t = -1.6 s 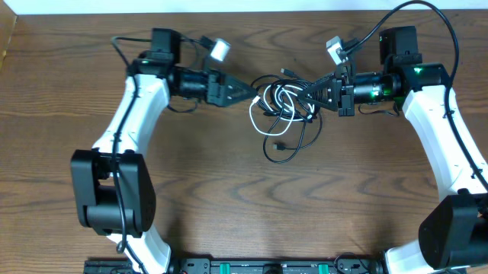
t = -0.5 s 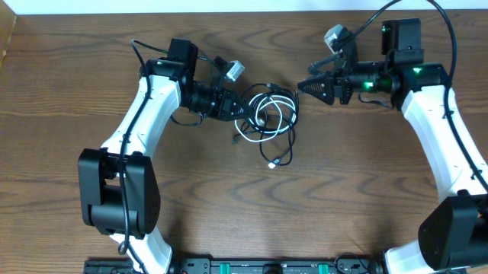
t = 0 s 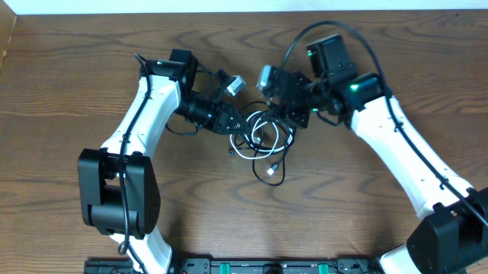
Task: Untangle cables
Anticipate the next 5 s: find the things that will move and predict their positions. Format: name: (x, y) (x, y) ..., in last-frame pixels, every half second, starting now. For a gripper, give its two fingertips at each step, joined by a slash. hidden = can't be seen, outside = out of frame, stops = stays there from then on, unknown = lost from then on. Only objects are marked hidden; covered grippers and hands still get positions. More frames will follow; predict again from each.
black cable: (266, 137) (264, 141) (263, 144) (262, 145) (260, 139) (250, 122) (244, 122) (257, 118) (252, 122) stops
white cable: (259, 135) (262, 137) (264, 139) (263, 142) (260, 135) (247, 118) (245, 120) (255, 118) stops
robot's left gripper: (249, 129)/(249, 130) (254, 126)/(254, 126) (258, 122)/(258, 122) (258, 121)/(259, 121) (258, 112)/(258, 112) (242, 102)/(243, 102) (239, 108)/(240, 107) (255, 108)/(255, 108) stops
robot's right gripper: (263, 117)/(269, 96) (266, 122)/(268, 110) (269, 124)/(270, 118) (269, 127)/(269, 126) (272, 115)/(272, 115) (290, 95)/(290, 95) (303, 101)/(308, 88) (274, 106)/(290, 96) (259, 98)/(265, 105) (257, 101)/(259, 105) (251, 100)/(253, 102)

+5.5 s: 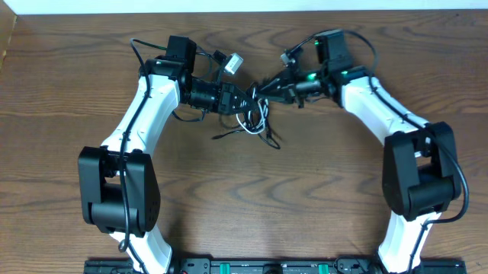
black cable: (253, 119) (259, 111) (261, 105) (263, 100) (281, 99) (290, 109) (286, 122) stops
white cable: (254, 114) (256, 110) (249, 110) (237, 112) (237, 111) (237, 117) stops
robot's left gripper: (257, 106)/(257, 106) (248, 103)/(249, 103) (224, 105)/(225, 105) (212, 117)/(213, 116) (211, 117)/(213, 116) (212, 117)/(213, 116) (204, 119)/(222, 115) (199, 79)/(221, 74) (185, 109)/(207, 101) (197, 146)/(209, 137) (216, 142)/(227, 135)
robot's right gripper: (258, 92)/(258, 92) (285, 81)/(285, 81) (302, 74)/(302, 74) (353, 60)/(353, 60) (412, 58)/(412, 58) (429, 85)/(429, 85) (443, 110)/(445, 114) (402, 89)/(412, 105) (334, 92)/(358, 107) (326, 94)/(351, 107) (326, 94)/(351, 108)

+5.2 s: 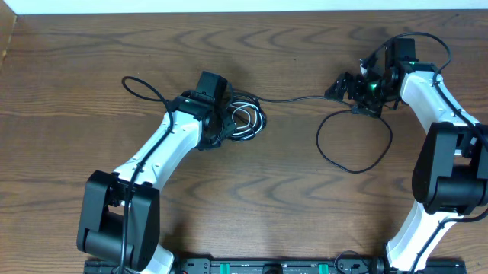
black cable: (286, 122) (286, 122) (286, 122) (286, 122) (286, 122) (283, 115) (277, 103) (271, 104) (265, 108) stops
white cable: (238, 119) (238, 119) (238, 119) (238, 119) (239, 119) (240, 108) (239, 89) (233, 92) (220, 101) (219, 101) (226, 98)
robot's left gripper: (217, 138)/(227, 131) (212, 137)/(223, 130) (192, 123)/(201, 112) (177, 129)/(186, 118) (174, 131)/(184, 120) (174, 131)/(185, 121) (208, 108)/(215, 100) (210, 107)/(215, 97) (206, 106)/(207, 105) (209, 104)/(210, 104) (219, 104)/(220, 104)
robot's right gripper: (326, 94)/(351, 107) (326, 94)/(351, 107) (326, 90)/(351, 103) (273, 107)/(285, 108) (246, 121)/(262, 114) (257, 114)/(257, 114) (257, 86)/(257, 86) (245, 89)/(245, 89) (237, 91)/(249, 90) (248, 88)/(260, 89) (216, 116)/(227, 118)

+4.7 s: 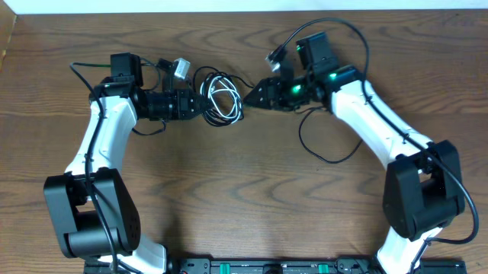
black cable: (266, 109) (268, 109) (268, 109) (264, 113) (265, 117) (264, 121) (266, 123) (268, 125) (263, 117) stops
white cable: (222, 97) (228, 98) (229, 98) (222, 96) (215, 116) (215, 122) (219, 125) (223, 129) (214, 115) stops
robot's left gripper: (212, 104)/(213, 104) (219, 104)/(220, 104) (219, 104)/(220, 104) (202, 109)/(203, 108) (192, 111)/(204, 108) (188, 114)/(201, 107) (186, 135)/(197, 128) (200, 128)/(201, 128) (200, 99)/(201, 99) (204, 99)/(205, 99) (209, 99)/(210, 99)
robot's right gripper: (244, 102)/(256, 104) (221, 111)/(229, 114) (231, 102)/(231, 102) (266, 62)/(266, 62) (333, 40)/(333, 40) (285, 75)/(290, 79) (245, 106)/(262, 103) (237, 110)/(255, 104) (243, 91)/(255, 93) (244, 86)/(253, 94) (251, 89)/(257, 102)

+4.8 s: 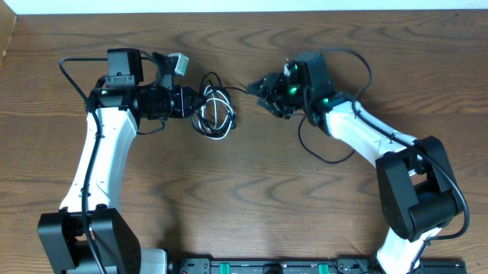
black cable: (262, 115) (266, 119) (263, 116) (260, 112) (255, 109) (259, 111) (269, 114) (279, 112) (290, 105) (299, 105) (298, 107)
white cable: (213, 113) (223, 118) (223, 118) (223, 119) (214, 118) (214, 117) (218, 117) (227, 118) (248, 119) (270, 118) (270, 119)
robot's left gripper: (204, 99)/(205, 99) (212, 105)/(212, 105) (223, 111)/(224, 111) (215, 111)/(216, 111) (183, 112)/(185, 111) (181, 113)/(182, 112) (176, 116)/(178, 116) (179, 120)/(180, 120) (186, 120)/(204, 116) (214, 89)/(231, 83) (258, 104)/(274, 93)
robot's right gripper: (248, 88)/(257, 100) (247, 90)/(253, 105) (237, 94)/(240, 105) (257, 85)/(257, 85) (301, 76)/(301, 76) (308, 80)/(308, 80) (344, 104)/(344, 104) (365, 66)/(365, 66) (358, 57)/(358, 57) (334, 63)/(334, 63) (326, 72)/(326, 72)

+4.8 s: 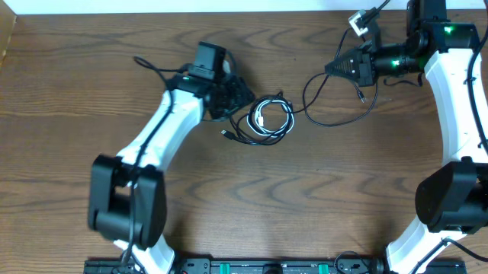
black cable: (298, 107) (297, 107) (297, 107) (295, 108) (293, 109) (290, 100) (282, 81) (278, 73) (291, 80) (323, 97) (334, 106)
white cable: (270, 119) (270, 119) (270, 119) (270, 119) (269, 119) (264, 106) (246, 69) (234, 49) (254, 59) (293, 92) (318, 104)
robot's left gripper: (241, 107)/(256, 97) (262, 103)/(275, 92) (264, 117)/(275, 98) (268, 115)/(275, 96) (264, 114)/(271, 96) (264, 98)/(265, 97) (245, 48)/(246, 47) (226, 36)/(226, 35) (231, 44)/(231, 43) (218, 87)/(219, 86) (216, 113)/(217, 112)
robot's right gripper: (326, 69)/(326, 69) (321, 73)/(321, 73) (312, 79)/(312, 79) (305, 82)/(305, 82) (300, 84)/(300, 84) (300, 85)/(300, 85) (299, 88)/(299, 88) (324, 83)/(324, 83) (366, 85)/(366, 85) (396, 97)/(400, 97) (361, 94)/(396, 94)

